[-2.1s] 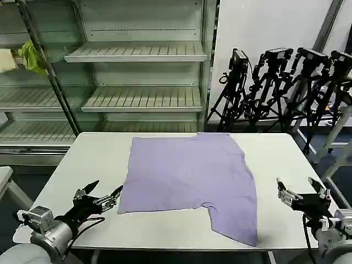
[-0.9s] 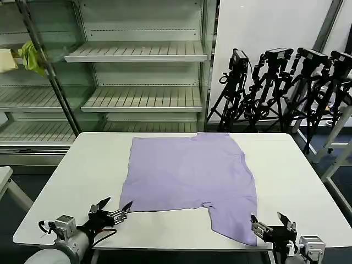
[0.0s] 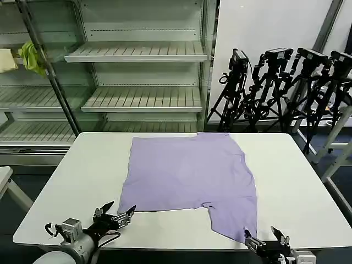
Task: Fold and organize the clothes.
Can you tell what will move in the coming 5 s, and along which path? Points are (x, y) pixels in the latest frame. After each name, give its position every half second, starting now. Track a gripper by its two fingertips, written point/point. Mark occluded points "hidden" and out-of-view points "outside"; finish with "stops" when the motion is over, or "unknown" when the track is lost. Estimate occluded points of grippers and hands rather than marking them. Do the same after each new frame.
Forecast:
purple T-shirt: (194, 179) (194, 179) (194, 179) (194, 179) (194, 179) (194, 180) (194, 181) (194, 182) (192, 178) (190, 174) (190, 171)
robot's left gripper: (116, 202)/(134, 205) (117, 205)/(136, 208) (121, 206)/(132, 208) (123, 206)/(130, 208) (125, 208)/(127, 208) (126, 208)/(126, 208) (125, 208)/(125, 208) (121, 212)/(121, 212) (119, 213)/(119, 213) (117, 195)/(117, 195) (119, 184)/(119, 184)
robot's right gripper: (244, 226)/(268, 225) (241, 231)/(265, 229) (239, 236)/(262, 234) (237, 238)/(259, 236) (246, 240)/(247, 240) (247, 242)/(247, 242) (249, 243)/(249, 243) (256, 244)/(256, 244) (257, 230)/(257, 230) (253, 195)/(253, 195) (254, 177)/(254, 177)

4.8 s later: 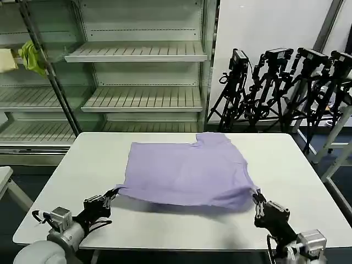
robot's left gripper: (118, 188)/(118, 188) (121, 180)/(121, 180) (124, 175)/(124, 175) (126, 172)/(126, 172) (127, 172)/(128, 172) (119, 170)/(135, 174) (116, 170)/(133, 174) (108, 167)/(125, 170) (102, 167)/(120, 170) (108, 174)/(126, 178) (118, 182)/(135, 186)
robot's right gripper: (252, 182)/(252, 182) (253, 170)/(253, 170) (249, 161)/(249, 161) (245, 155)/(245, 155) (244, 153)/(244, 153) (242, 155)/(242, 155) (234, 159)/(253, 153) (242, 158)/(261, 152) (253, 158)/(273, 153) (254, 167)/(275, 162) (248, 186)/(268, 181)

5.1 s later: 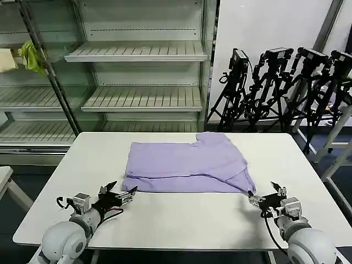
purple T-shirt: (190, 166) (190, 166) (190, 166) (190, 166) (190, 166) (190, 166) (190, 167) (190, 168) (190, 174) (190, 183) (190, 192)
robot's left gripper: (119, 182)/(137, 186) (123, 183)/(140, 186) (122, 184)/(139, 187) (130, 186)/(131, 186) (131, 187)/(131, 187) (131, 187)/(131, 187) (130, 188)/(131, 188) (130, 189)/(130, 189) (126, 194)/(126, 194) (124, 207)/(125, 207) (121, 222)/(121, 222)
robot's right gripper: (247, 189)/(267, 183) (244, 193)/(264, 188) (249, 191)/(256, 189) (252, 191)/(252, 191) (246, 191)/(258, 188) (241, 192)/(258, 187) (246, 188)/(246, 188) (248, 191)/(248, 191) (252, 198)/(252, 198) (257, 213)/(257, 213) (263, 225)/(263, 225)

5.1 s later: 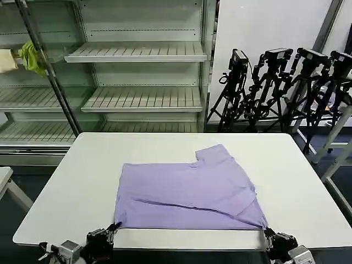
purple T-shirt: (190, 194) (190, 200) (189, 201) stops
robot's left gripper: (120, 225)/(120, 225) (117, 240)/(117, 240) (116, 243)/(117, 244) (106, 239)/(126, 246) (104, 237)/(125, 244) (96, 225)/(117, 232) (89, 216)/(111, 222) (93, 198)/(115, 203) (95, 174)/(114, 176) (105, 171)/(123, 172) (110, 173)/(128, 174)
robot's right gripper: (263, 226)/(263, 226) (265, 233)/(265, 233) (265, 237)/(265, 237) (256, 242)/(276, 230) (254, 239)/(274, 227) (254, 236)/(274, 224) (248, 230)/(268, 218) (247, 201)/(268, 192) (246, 160)/(265, 155) (226, 140)/(241, 134) (212, 137)/(226, 131)

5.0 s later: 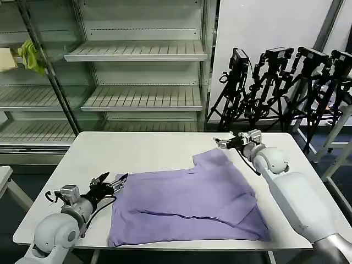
robot's left gripper: (110, 173)/(128, 174) (114, 175)/(130, 176) (114, 176)/(131, 177) (116, 176)/(130, 177) (116, 178)/(130, 179) (116, 179)/(130, 180) (122, 179)/(124, 180) (123, 180)/(123, 180) (122, 179)/(122, 179) (121, 176)/(121, 176) (122, 172)/(122, 172)
robot's right gripper: (212, 137)/(226, 131) (209, 139)/(222, 134) (208, 144)/(222, 139) (208, 147)/(221, 142) (210, 152)/(223, 147) (209, 154)/(221, 150) (212, 153)/(218, 151) (214, 153)/(216, 153) (216, 154)/(216, 154) (216, 152)/(216, 152) (220, 149)/(220, 149)

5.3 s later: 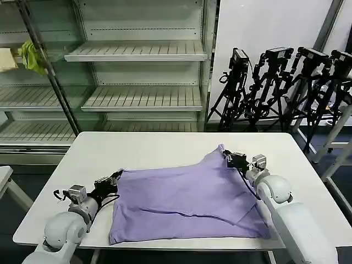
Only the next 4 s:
purple T-shirt: (189, 200) (189, 201) (189, 202) (190, 206) (191, 208) (191, 210) (191, 213) (191, 216) (190, 217)
robot's left gripper: (122, 171)/(122, 171) (120, 169)/(120, 169) (118, 172)/(118, 172) (118, 178)/(118, 178) (118, 183)/(118, 183) (116, 188)/(116, 188) (115, 197)/(115, 197) (117, 207)/(117, 207) (108, 208)/(127, 213)
robot's right gripper: (221, 148)/(221, 148) (224, 149)/(224, 149) (228, 154)/(228, 154) (231, 161)/(231, 161) (233, 162)/(233, 162) (234, 163)/(234, 163) (232, 173)/(232, 173) (236, 185)/(236, 185) (233, 194)/(237, 191)

